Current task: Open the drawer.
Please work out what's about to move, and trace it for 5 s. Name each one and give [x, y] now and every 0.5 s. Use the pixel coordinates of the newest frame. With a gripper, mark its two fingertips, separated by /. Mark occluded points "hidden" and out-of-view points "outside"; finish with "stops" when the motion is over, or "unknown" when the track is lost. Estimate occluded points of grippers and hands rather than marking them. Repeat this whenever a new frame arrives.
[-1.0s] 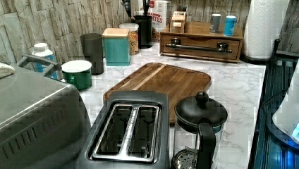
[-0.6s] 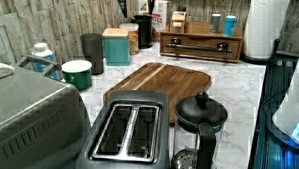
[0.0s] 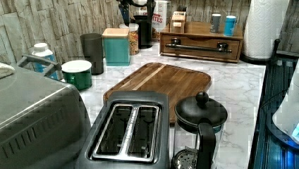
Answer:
wooden drawer with metal handle: [201, 43] [201, 43] [201, 43] [201, 43] [201, 43] [201, 43] [201, 43] [201, 43] [201, 43] [200, 45] [199, 50]
black robot gripper: [127, 26]/[149, 22] [147, 42]/[162, 36] [162, 46]/[172, 39] [172, 40]/[180, 33] [181, 35]/[188, 27] [184, 45]/[191, 37] [185, 54]/[192, 45] [186, 57]/[192, 48] [189, 61]/[192, 52] [187, 63]/[191, 54] [184, 71]/[188, 61]

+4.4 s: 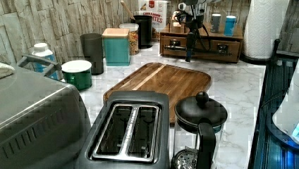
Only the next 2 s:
wooden drawer with metal handle: [200, 44] [199, 49] [197, 54] stops
black robot gripper: [188, 62]/[191, 53] [185, 69]/[188, 59] [181, 77]/[186, 66] [179, 80]/[184, 68] [177, 80]/[183, 68]

